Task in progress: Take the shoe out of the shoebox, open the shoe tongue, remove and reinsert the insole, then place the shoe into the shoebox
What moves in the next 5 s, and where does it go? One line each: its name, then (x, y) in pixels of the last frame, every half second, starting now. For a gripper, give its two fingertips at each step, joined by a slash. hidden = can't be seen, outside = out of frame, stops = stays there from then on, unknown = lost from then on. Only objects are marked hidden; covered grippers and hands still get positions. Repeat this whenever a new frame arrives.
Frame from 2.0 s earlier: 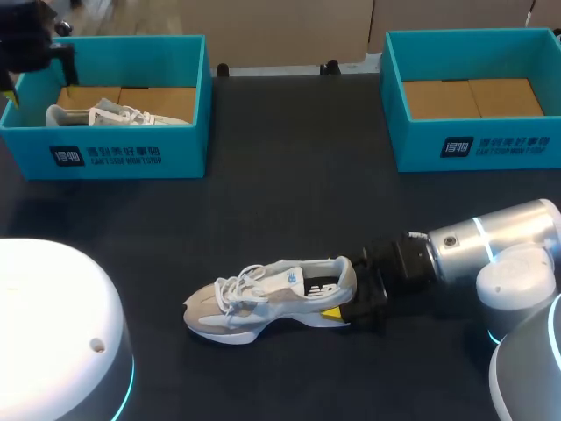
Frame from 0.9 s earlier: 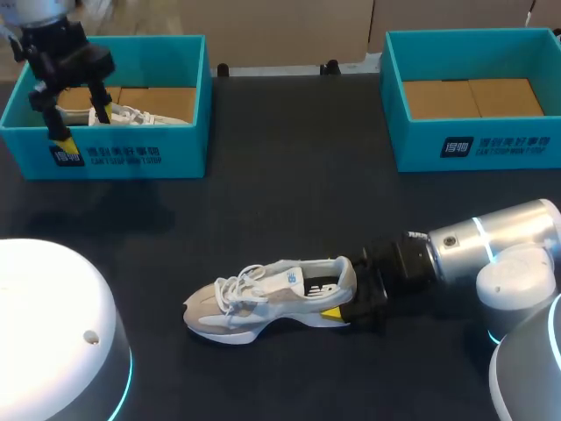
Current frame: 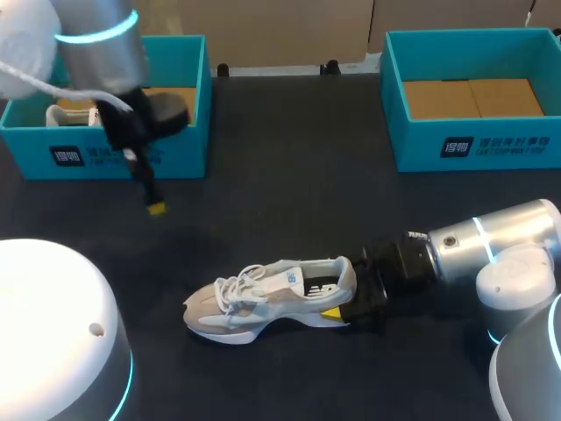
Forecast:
robot's left gripper: (146, 180)/(159, 211) (144, 186)/(173, 210) (185, 236)/(233, 249) (199, 246)/(252, 250) (231, 265)/(284, 267) (252, 276)/(304, 276) (252, 278)/(300, 281) (263, 284)/(288, 286) (265, 279)/(268, 279) (243, 268)/(246, 268) (203, 293)/(205, 292)

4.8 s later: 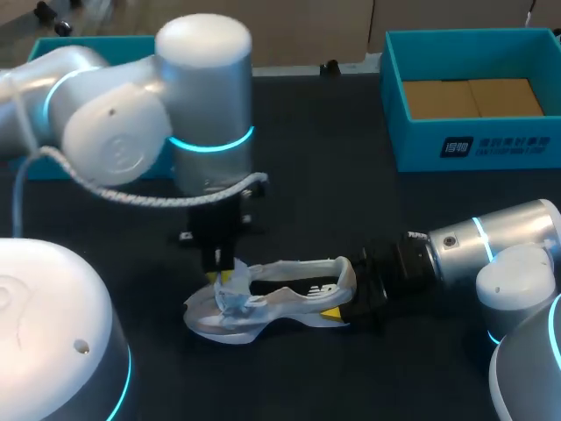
robot's left gripper: (217, 280)/(219, 280) (201, 298)/(204, 297) (179, 294)/(209, 287) (180, 255)/(200, 251) (187, 231)/(188, 231) (218, 241)/(218, 242) (265, 232)/(265, 233) (282, 245)/(282, 246) (293, 262)/(293, 262) (300, 279)/(300, 279) (294, 295)/(294, 296)

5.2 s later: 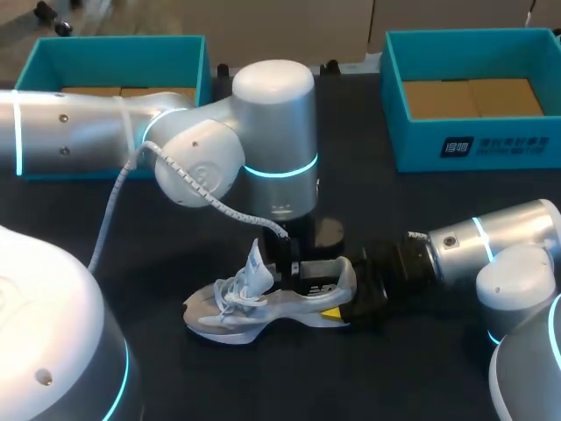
blue and black insole: (273, 298) (273, 298) (273, 298) (273, 298) (273, 295) (272, 290) (271, 284) (272, 281) (275, 285) (279, 289) (280, 290)
robot's left gripper: (292, 300)/(292, 301) (289, 308)/(289, 314) (292, 298)/(292, 314) (288, 288)/(289, 300) (290, 286)/(291, 289) (289, 275)/(289, 277) (280, 267)/(280, 269) (281, 269)/(282, 270) (291, 252)/(292, 271) (308, 267)/(308, 286) (316, 275)/(316, 276)

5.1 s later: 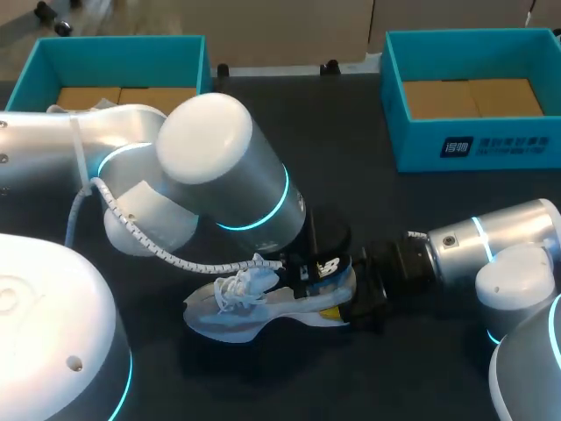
blue and black insole: (280, 290) (281, 292) (282, 292) (284, 292) hidden hidden hidden hidden hidden hidden (300, 282)
robot's left gripper: (316, 274)/(316, 275) (315, 273)/(315, 274) (317, 277)/(317, 278) (320, 278)/(321, 279) (316, 274)/(323, 289) (317, 273)/(327, 292) (318, 272)/(327, 290) (323, 279)/(324, 281) (334, 272)/(335, 274) (342, 257)/(348, 265) (327, 259)/(339, 280)

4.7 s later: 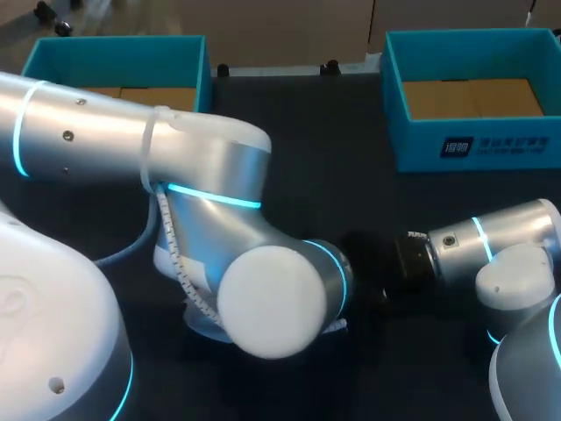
blue and black insole: hidden (300, 282) (300, 282) (299, 282) (301, 277) (318, 263) (345, 224) (357, 188) (352, 172) (358, 100) (348, 63)
robot's left gripper: (336, 256)/(347, 276) (325, 260)/(337, 281) (320, 258)/(330, 278) (323, 261)/(332, 279) (330, 266)/(331, 269) (352, 244)/(354, 247) (377, 207)/(379, 209) (385, 166)/(387, 167) (379, 160)/(380, 161) (392, 50)/(394, 51) (372, 17)/(373, 18)

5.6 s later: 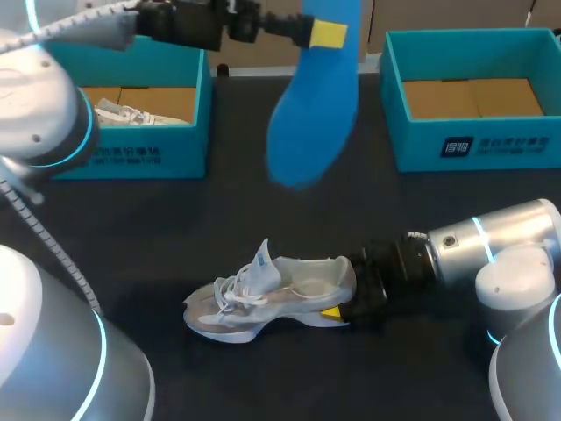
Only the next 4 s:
blue and black insole: (319, 75) (306, 93) (290, 99) (274, 90) (267, 84) stops
robot's left gripper: (342, 36)/(343, 36) (337, 55)/(338, 56) (310, 64)/(310, 65) (289, 40)/(289, 41) stops
robot's right gripper: (320, 314)/(315, 279) (320, 314)/(315, 279) (320, 314)/(315, 279) (320, 314)/(315, 279) (325, 318)/(318, 279) (348, 312)/(342, 272) (349, 296)/(348, 258) (340, 296)/(347, 257) (334, 289)/(346, 251)

